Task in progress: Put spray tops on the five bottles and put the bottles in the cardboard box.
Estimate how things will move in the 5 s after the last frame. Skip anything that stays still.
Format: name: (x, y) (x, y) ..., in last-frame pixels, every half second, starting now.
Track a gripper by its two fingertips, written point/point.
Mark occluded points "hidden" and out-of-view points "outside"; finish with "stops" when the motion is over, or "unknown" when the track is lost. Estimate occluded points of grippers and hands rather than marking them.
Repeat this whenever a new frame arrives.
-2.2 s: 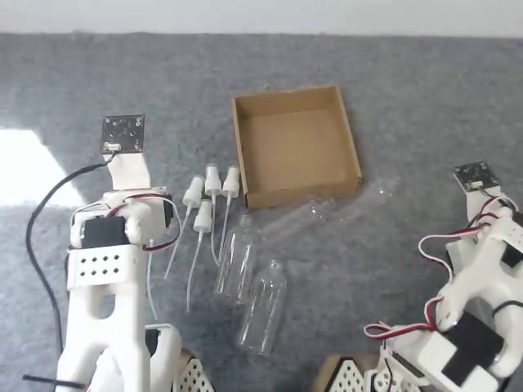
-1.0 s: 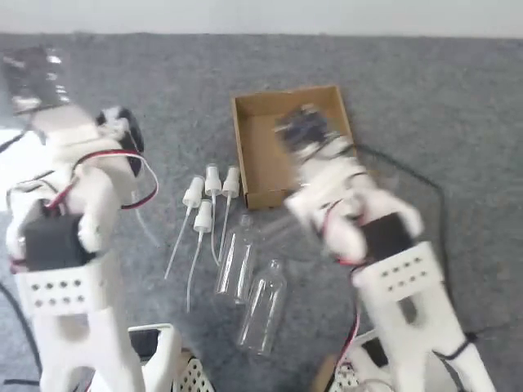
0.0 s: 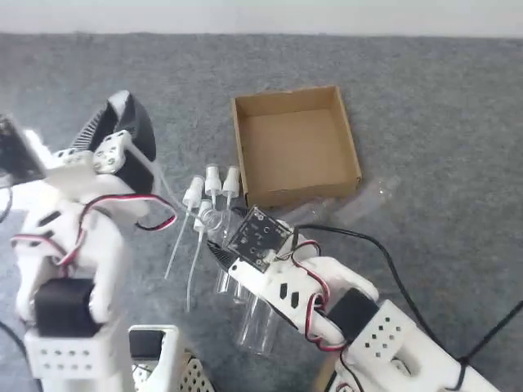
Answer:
white spray top with dip tube: (147, 154) (155, 146) (174, 157) (187, 172) (186, 176) (184, 179) (184, 180) (186, 183) hidden (216, 200) (220, 196)
clear plastic bottle: (241, 243) (242, 245) (243, 247) (243, 243) (243, 238) (243, 232) (244, 230) (243, 231) (243, 231) (243, 231) (246, 226)
clear plastic bottle: (263, 309) (263, 309) (263, 309) (266, 310) (271, 313) (275, 315) stops
left gripper: (110, 102)/(130, 94) (119, 97)/(141, 89) (144, 112)/(165, 105) (148, 123)/(170, 117) (125, 120)/(151, 112) (102, 116)/(132, 108) (82, 130)/(106, 122) (130, 147)/(146, 141) (192, 157)/(206, 154) (177, 162)/(191, 159) (162, 160)/(177, 157)
right gripper: (208, 242)/(235, 208) (209, 243)/(236, 209) (210, 245)/(236, 211) (209, 240)/(236, 208) (208, 232)/(237, 202) (207, 224)/(237, 196) (207, 221)/(237, 194) (207, 222)/(237, 195) (208, 224)/(237, 195) (208, 224)/(237, 195) (210, 218)/(239, 191)

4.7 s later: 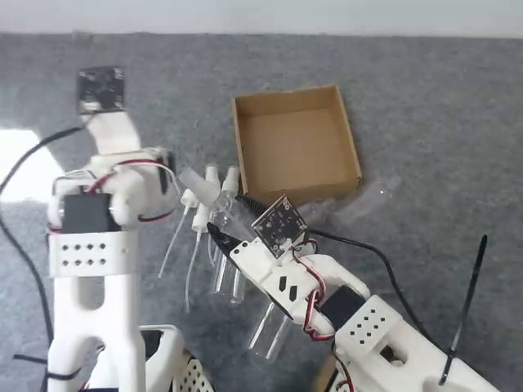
white spray top with dip tube: (216, 200) (223, 193) (230, 186) (224, 150) (226, 112) (237, 96) (247, 88) (257, 80) (260, 83) (261, 86) (264, 85)
clear plastic bottle: (243, 231) (249, 223) (255, 215) (249, 184) (246, 146) (252, 127) (259, 116) (266, 104) stops
left gripper: (155, 163)/(170, 159) (167, 159)/(181, 155) (178, 154)/(192, 150) (159, 162)/(191, 161) (174, 179)/(219, 187) (179, 182)/(217, 192) (154, 175)/(178, 180) (129, 169)/(139, 169) (124, 167)/(131, 167) stops
right gripper: (208, 223)/(237, 195) (211, 214)/(241, 188) (215, 205)/(245, 180) (211, 170)/(244, 146) (213, 135)/(251, 117) (222, 119)/(260, 105) (231, 106)/(267, 94) (239, 92)/(275, 84) (244, 94)/(276, 86) (244, 97)/(277, 89) (246, 98)/(279, 91)

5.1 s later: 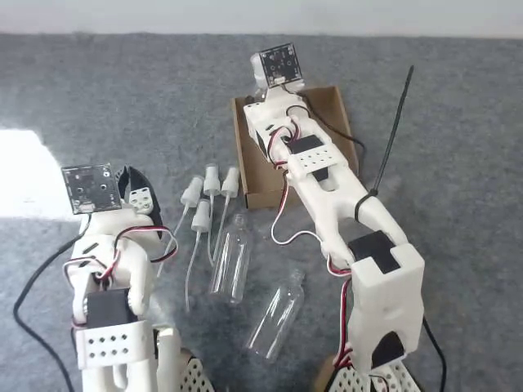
left gripper: (124, 167)/(131, 167) (124, 167)/(131, 167) (124, 167)/(131, 167) (124, 167)/(131, 167) (125, 168)/(131, 168) (126, 169)/(132, 168) (126, 169)/(132, 168) (130, 178)/(136, 178) (144, 197)/(151, 196) stops
right gripper: (247, 99)/(279, 91) (247, 99)/(286, 89) (246, 95)/(301, 83) (245, 84)/(307, 72) (242, 55)/(309, 44) (247, 41)/(321, 27) (276, 78)/(352, 62) (350, 142)/(419, 131) (363, 200)/(409, 196) (346, 196)/(391, 206) (343, 203)/(381, 219)

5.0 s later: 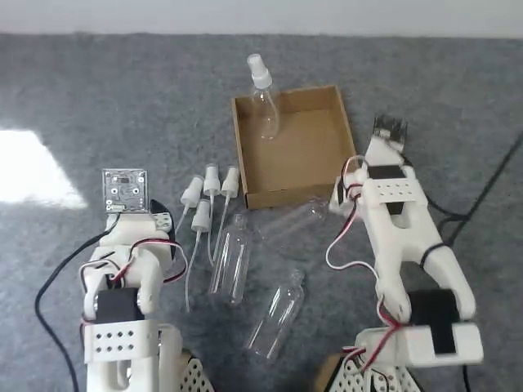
clear plastic bottle: hidden hidden (431, 241) (430, 241) (429, 241) (432, 242) hidden hidden hidden (463, 253) (469, 246)
left gripper: (145, 199)/(152, 198) (145, 200)/(152, 200) (142, 194)/(150, 193) (142, 188)/(156, 187) (159, 190)/(181, 190) (171, 190)/(191, 192) (170, 198)/(186, 200) (169, 220)/(185, 222) (169, 226)/(186, 227) (169, 226)/(186, 228) (166, 220)/(183, 221)
right gripper: (343, 203)/(381, 219) (382, 224)/(421, 225) (408, 251)/(447, 230) (415, 264)/(454, 233) (415, 266)/(452, 234) (418, 267)/(454, 237) (429, 270)/(464, 242) (429, 270)/(464, 242) (427, 256)/(463, 233) (429, 247)/(464, 227) (435, 236)/(466, 217)

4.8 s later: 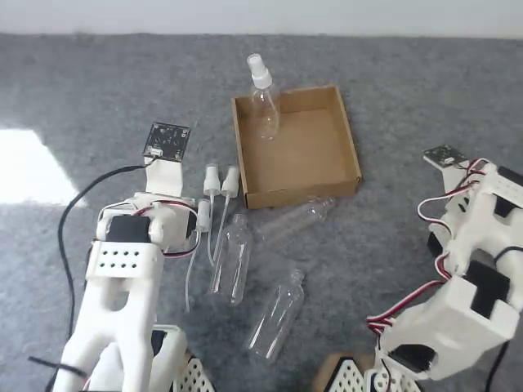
white spray top with dip tube: hidden hidden hidden (129, 168) (146, 167) (165, 169) (154, 164) (185, 174) (191, 179) (206, 184) (225, 189)
clear plastic bottle: (470, 249) (467, 241) (367, 247) (266, 253) (233, 255) (233, 255) (234, 256) (234, 255) (235, 244) (240, 230) (250, 224)
left gripper: (169, 226)/(186, 228) (162, 211)/(178, 212) (131, 172)/(152, 166) (100, 132)/(126, 121) (109, 119)/(136, 107) (135, 123)/(160, 115) (120, 117)/(145, 107) (157, 131)/(180, 125) (164, 140)/(187, 133) (181, 147)/(204, 143) (202, 156)/(225, 155)
right gripper: (433, 247)/(464, 226) (437, 220)/(468, 204) (338, 237)/(366, 213) (239, 253)/(264, 222) (206, 258)/(230, 225) (206, 259)/(231, 226) (208, 261)/(232, 227) (208, 262)/(232, 226) (205, 248)/(232, 210) (207, 229)/(238, 195) (220, 225)/(249, 191)

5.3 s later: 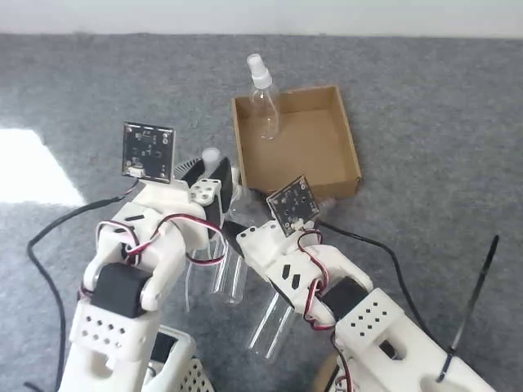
white spray top with dip tube: (226, 189) (232, 191) (235, 193) (240, 191) (248, 183) (254, 176) (260, 139) (238, 129) (240, 137) (282, 106) (316, 73)
clear plastic bottle: (251, 220) (258, 216) (260, 216) (262, 216) (266, 209) (269, 202) (272, 167) (253, 160) (255, 168) (290, 134) (320, 98)
left gripper: (203, 158)/(226, 157) (212, 160)/(237, 160) (216, 162)/(241, 163) (220, 167)/(248, 172) (227, 170)/(263, 184) (213, 180)/(262, 199) (196, 186)/(250, 205) (195, 185)/(247, 210) (196, 185)/(251, 213) (174, 188)/(233, 203) (119, 200)/(176, 201)
right gripper: (221, 222)/(252, 189) (229, 217)/(259, 187) (230, 218)/(259, 186) (232, 218)/(259, 185) (238, 207)/(265, 175) (239, 196)/(272, 170) (242, 161)/(282, 144) (222, 153)/(263, 135) (223, 161)/(265, 141) (263, 131)/(303, 115) (294, 82)/(332, 78)

